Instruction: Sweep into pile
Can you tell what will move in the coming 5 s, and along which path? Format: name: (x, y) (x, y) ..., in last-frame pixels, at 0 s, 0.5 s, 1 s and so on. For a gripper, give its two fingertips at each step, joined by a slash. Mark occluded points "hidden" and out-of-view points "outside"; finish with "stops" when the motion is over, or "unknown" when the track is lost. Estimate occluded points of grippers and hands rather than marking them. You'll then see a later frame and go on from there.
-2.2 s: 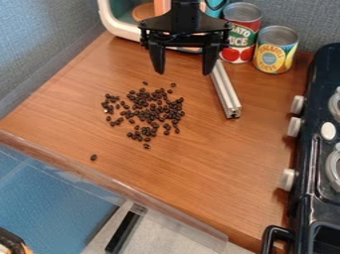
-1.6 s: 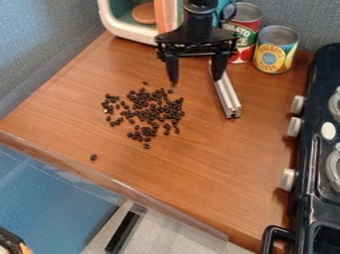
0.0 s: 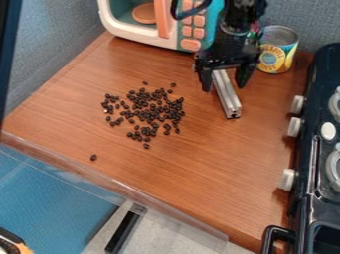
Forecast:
silver aluminum bar: (224, 86) (220, 86) (220, 80) (222, 69) (217, 60) (200, 66) (185, 64) (181, 73) (177, 82) (158, 95) (141, 107)
dark coffee beans: (146, 112) (146, 112) (146, 112) (146, 112) (146, 112) (146, 112) (146, 112) (146, 112) (146, 112) (143, 115) (137, 121)
black robot gripper: (207, 92)/(240, 88) (206, 98)/(231, 95) (214, 93)/(230, 89) (219, 81)/(231, 74) (217, 72)/(225, 63) (199, 77)/(205, 68) (184, 74)/(190, 65) (180, 84)/(186, 75) (175, 93)/(182, 84) (157, 107)/(164, 98) (141, 120)/(149, 110)

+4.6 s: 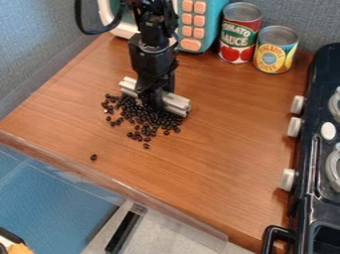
silver aluminum bar: (155, 97) (140, 106) (136, 102) (163, 80) (202, 72) (201, 96) (188, 108) (168, 113) (152, 118) (143, 121) (136, 115)
dark coffee beans: (142, 116) (136, 122) (136, 122) (135, 123) (135, 123) (135, 123) (135, 123) (132, 124) (128, 127) (121, 131) (116, 134)
black robot gripper: (154, 109)/(161, 100) (141, 119)/(148, 109) (137, 113)/(144, 104) (163, 93)/(170, 83) (201, 84)/(208, 75) (201, 108)/(210, 99) (185, 120)/(195, 111) (164, 126)/(175, 117) (149, 131)/(159, 122) (140, 135)/(151, 126) (135, 129)/(145, 120)

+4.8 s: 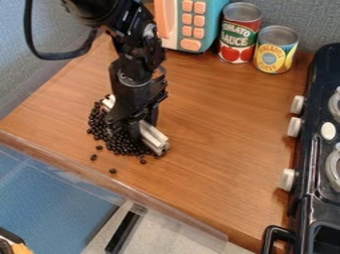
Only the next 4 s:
silver aluminum bar: (135, 125) (137, 101) (139, 76) (133, 75) (121, 89) (111, 100) (106, 103) (109, 97) (142, 59)
black robot gripper: (133, 139)/(145, 130) (136, 114)/(145, 105) (140, 89)/(145, 79) (134, 87)/(138, 77) (123, 100)/(127, 90) (113, 112)/(117, 102) (108, 116)/(112, 106) (111, 110)/(115, 100) (142, 72)/(147, 62)

